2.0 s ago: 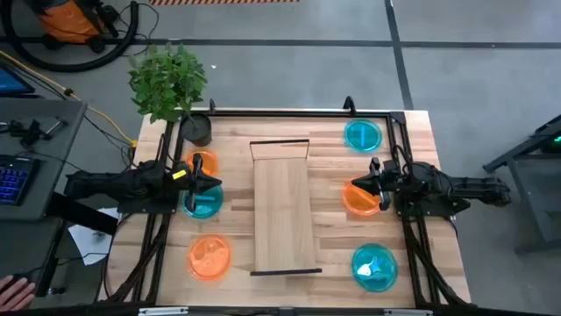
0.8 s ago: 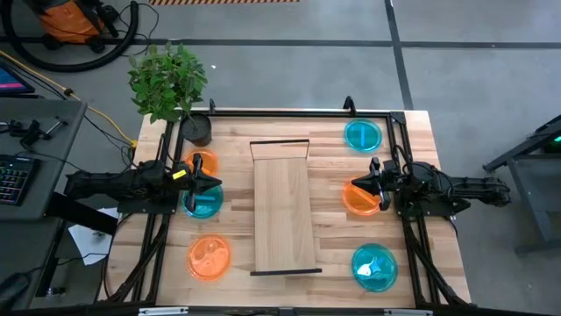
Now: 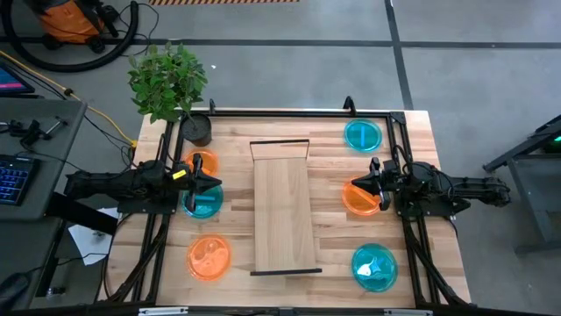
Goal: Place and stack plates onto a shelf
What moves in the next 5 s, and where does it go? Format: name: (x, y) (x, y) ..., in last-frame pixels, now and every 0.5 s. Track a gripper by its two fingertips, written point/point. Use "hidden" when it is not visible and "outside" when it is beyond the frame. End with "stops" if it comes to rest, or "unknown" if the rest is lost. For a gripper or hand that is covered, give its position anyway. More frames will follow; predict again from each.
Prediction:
teal plastic plate: (363, 135) (363, 135) (363, 135) (363, 135) (363, 135) (363, 135) (363, 135) (358, 137) (350, 141) (342, 145) (342, 145)
robot's right gripper: (353, 183)/(353, 183) (353, 183)/(353, 183) (353, 183)/(353, 183) (378, 143)/(378, 143) (351, 139)/(356, 138) (371, 141)/(380, 146) (370, 143)/(379, 149) (369, 145)/(375, 152) (373, 146)/(373, 147) (373, 147)/(373, 147) (365, 143)/(368, 145)

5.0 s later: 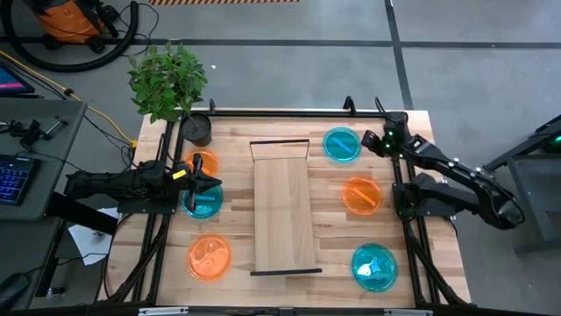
teal plastic plate: (342, 145) (342, 145) (337, 143) (339, 154) (343, 168) (333, 187) (299, 219) (288, 242) (283, 243) stops
robot's right gripper: (365, 143)/(368, 145) (356, 143)/(362, 147) (355, 147)/(356, 147) (353, 134)/(353, 134) (365, 151)/(365, 151) (349, 172)/(349, 172) (312, 203)/(312, 203) (298, 229)/(298, 229) (292, 223)/(292, 223) (295, 225)/(295, 225) (297, 229)/(300, 225)

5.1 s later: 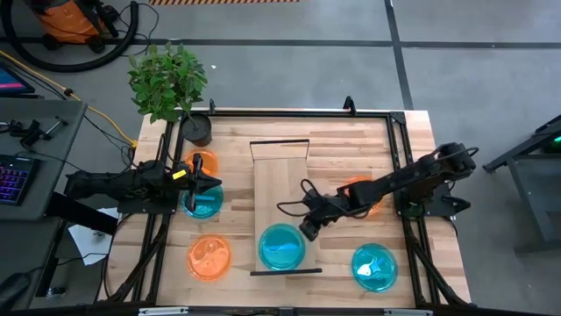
teal plastic plate: (202, 198) (202, 198) (202, 198) (202, 198) (202, 198) (202, 198) (202, 198) (206, 199) (213, 201) (221, 203) (233, 210)
robot's left gripper: (222, 183)/(222, 183) (222, 183)/(222, 183) (221, 181)/(221, 181) (222, 180)/(222, 180) (214, 213)/(214, 213) (214, 218)/(214, 219) (215, 210)/(217, 218) (213, 206)/(217, 214) (209, 206)/(210, 207) (216, 212)/(216, 212) (230, 230)/(230, 230)
robot's right gripper: (301, 226)/(305, 221) (335, 209)/(342, 204) (326, 203)/(330, 200) stops

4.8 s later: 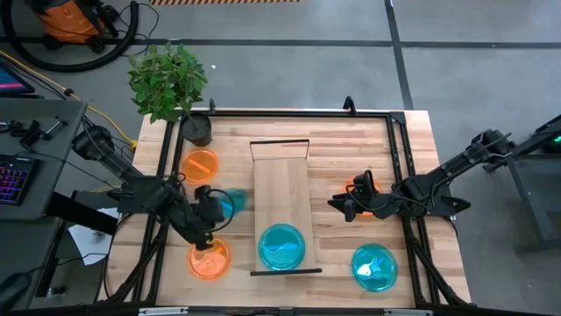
teal plastic plate: (225, 205) (244, 218) (263, 232) (275, 245) (278, 248) (285, 249) stops
robot's left gripper: (224, 220)/(224, 220) (236, 237)/(236, 237) (249, 245)/(249, 245) (252, 250)/(252, 250) (252, 253)/(252, 253) (263, 253)/(262, 253) (266, 239)/(261, 242) (256, 192)/(256, 199) (245, 179)/(246, 185) stops
robot's right gripper: (329, 202)/(333, 198) (329, 202)/(333, 199) (329, 201)/(333, 197) (329, 198)/(333, 195) (329, 196)/(334, 193) (329, 196)/(334, 193) (329, 196)/(334, 193) (337, 200)/(344, 200) (370, 210)/(380, 212) (373, 203)/(383, 205) (366, 198)/(376, 201)

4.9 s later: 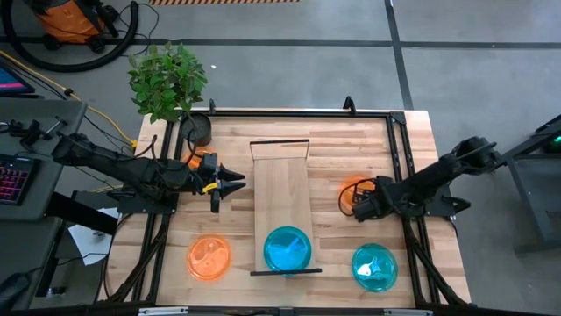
orange plastic plate: (359, 194) (349, 191) (342, 191) (338, 191) (327, 192) (313, 192) (302, 189) (292, 186) (283, 184) stops
robot's right gripper: (369, 199)/(379, 202) (356, 197)/(365, 200) (359, 198)/(360, 198) (358, 189)/(358, 189) (361, 185)/(361, 185) (324, 186)/(324, 186) (304, 185)/(304, 185) (304, 182)/(304, 182) (301, 182)/(302, 182) (303, 182)/(309, 182) (321, 175)/(325, 173)

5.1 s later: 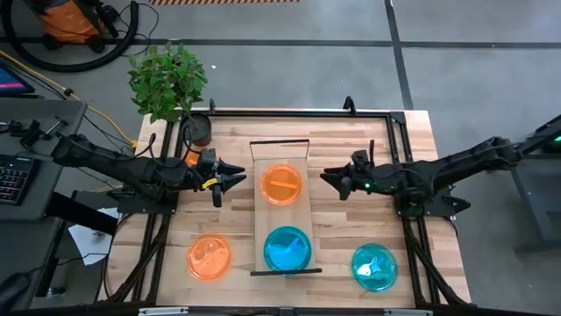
orange plastic plate: (199, 165) (199, 165) (199, 165) (199, 165) (199, 166) (198, 167) (205, 169) (225, 181) (255, 194) (281, 185) (283, 181)
robot's left gripper: (245, 170)/(246, 176) (246, 168)/(247, 174) (223, 171)/(226, 176) (205, 173)/(211, 180) (208, 173)/(215, 179) (208, 174)/(213, 179) (217, 180)/(217, 180) (222, 190)/(222, 190) (244, 213)/(244, 213) (270, 198)/(270, 198) (271, 199)/(271, 199)
robot's right gripper: (321, 175)/(325, 171) (321, 174)/(323, 169) (321, 175)/(323, 170) (321, 175)/(323, 170) (321, 175)/(323, 171) (321, 176)/(324, 172) (321, 177)/(324, 173) (321, 177)/(324, 173) (322, 177)/(324, 173) (331, 167)/(332, 162) (331, 167)/(333, 162)

